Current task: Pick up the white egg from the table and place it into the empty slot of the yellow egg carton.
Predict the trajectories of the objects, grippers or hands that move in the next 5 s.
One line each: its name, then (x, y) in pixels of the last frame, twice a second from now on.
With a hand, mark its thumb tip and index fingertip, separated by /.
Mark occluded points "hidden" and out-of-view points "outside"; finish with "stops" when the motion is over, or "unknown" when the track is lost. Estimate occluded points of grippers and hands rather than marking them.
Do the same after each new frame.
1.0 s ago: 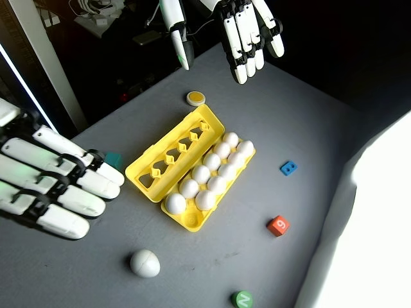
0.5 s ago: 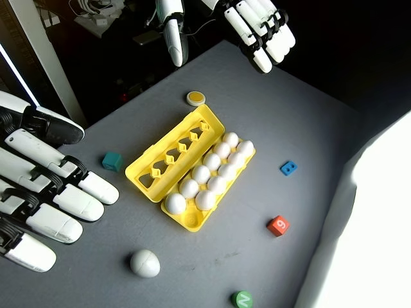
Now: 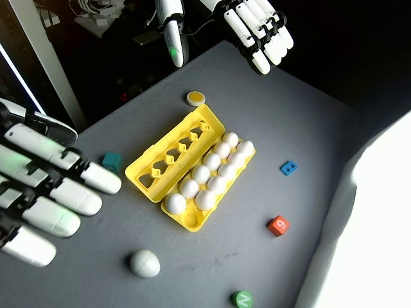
left robot hand: (76, 138)/(119, 187) (74, 153)/(115, 218) (72, 168)/(110, 250) (69, 183)/(105, 281) (97, 207)/(147, 289) (126, 207)/(175, 277) (143, 218)/(189, 283) (142, 230)/(184, 298) (137, 239)/(182, 296) (136, 243)/(180, 293) (134, 241)/(169, 278)

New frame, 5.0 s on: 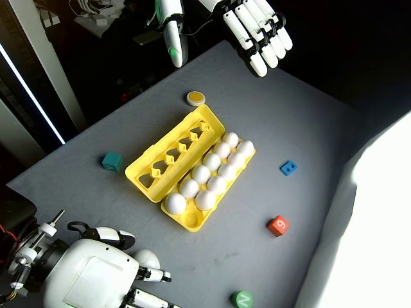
white egg: (145, 264) (140, 260) (138, 260) (150, 249) hidden hidden hidden hidden hidden hidden hidden
left robot hand: (134, 241)/(169, 278) (131, 246)/(157, 278) (131, 246)/(153, 278) (141, 234)/(166, 267) (154, 222)/(180, 253) (169, 211)/(194, 237) (184, 200)/(208, 221) (185, 199)/(209, 219) (184, 200)/(208, 220) (182, 200)/(210, 222) (167, 204)/(200, 232)

